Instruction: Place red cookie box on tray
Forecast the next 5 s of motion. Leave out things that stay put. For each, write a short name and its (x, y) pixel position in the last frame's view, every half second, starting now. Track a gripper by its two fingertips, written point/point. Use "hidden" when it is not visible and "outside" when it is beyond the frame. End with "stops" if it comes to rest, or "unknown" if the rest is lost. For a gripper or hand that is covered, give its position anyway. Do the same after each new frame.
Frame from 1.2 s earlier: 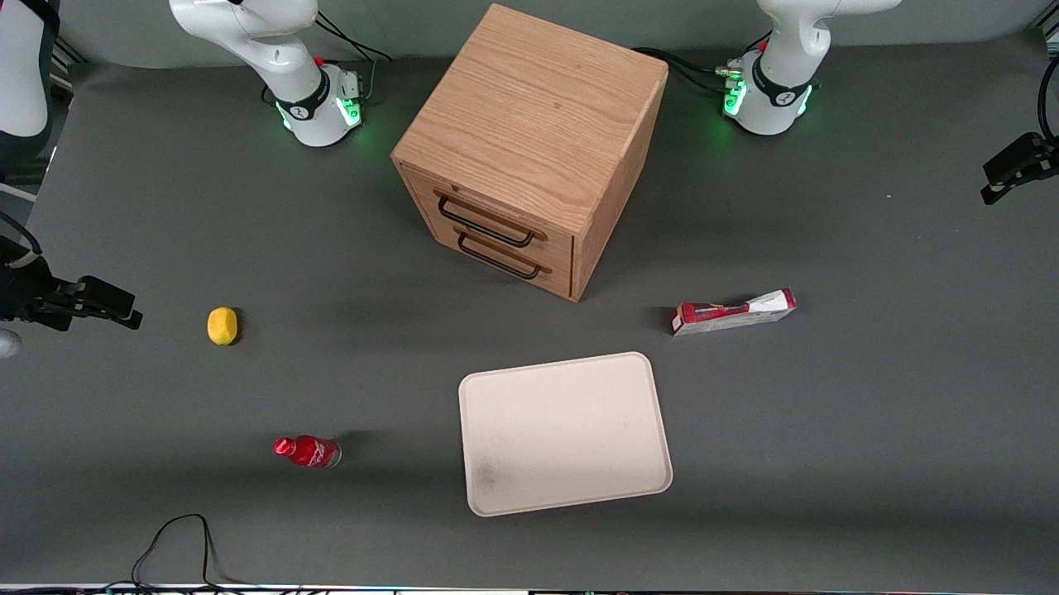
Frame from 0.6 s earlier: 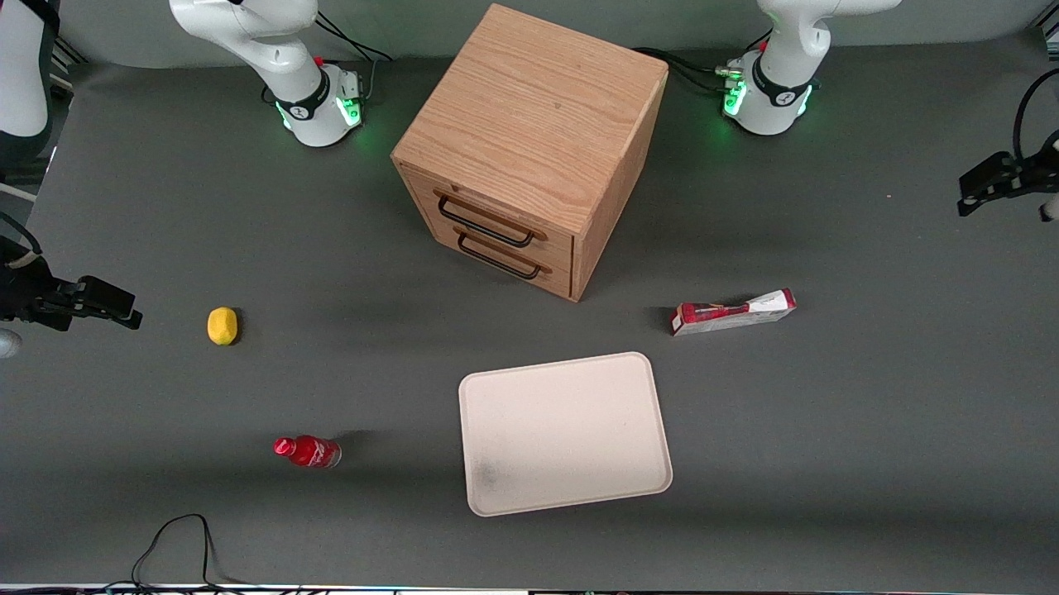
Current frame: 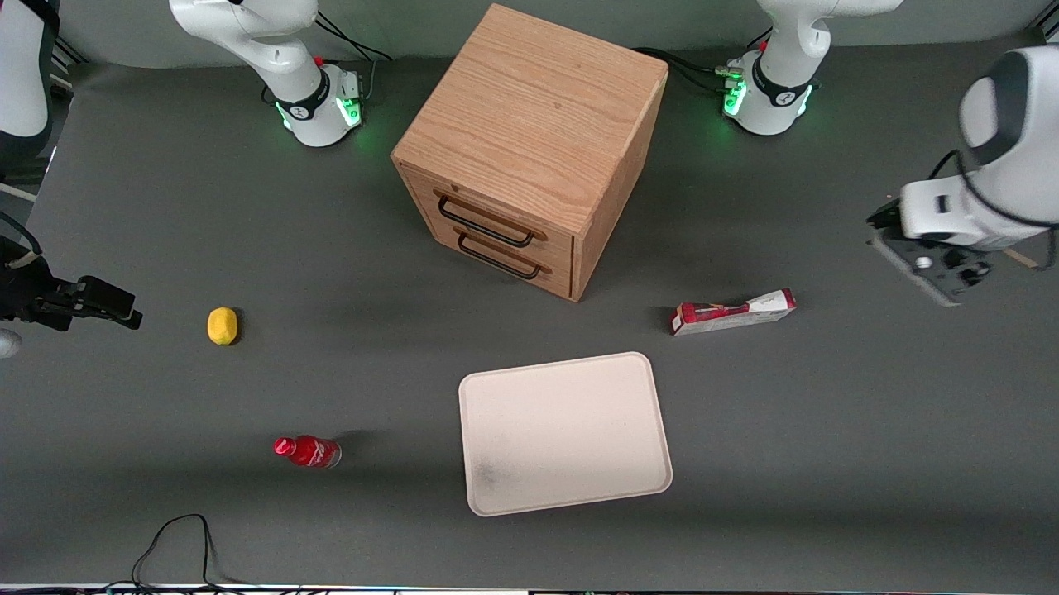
red cookie box: (733, 312) (733, 312) (733, 312) (733, 312) (732, 317) (715, 343) (697, 371) (679, 397) (665, 403) (651, 409) (640, 413)
right gripper: (895, 259)/(872, 221) (774, 309)/(751, 271) (745, 333)/(726, 296) (736, 328)/(725, 305) (736, 326)/(725, 306) (721, 349)/(704, 334) (704, 375)/(681, 365) (687, 399)/(660, 393) (677, 402)/(655, 395) (666, 406)/(649, 396) (659, 408)/(645, 397)

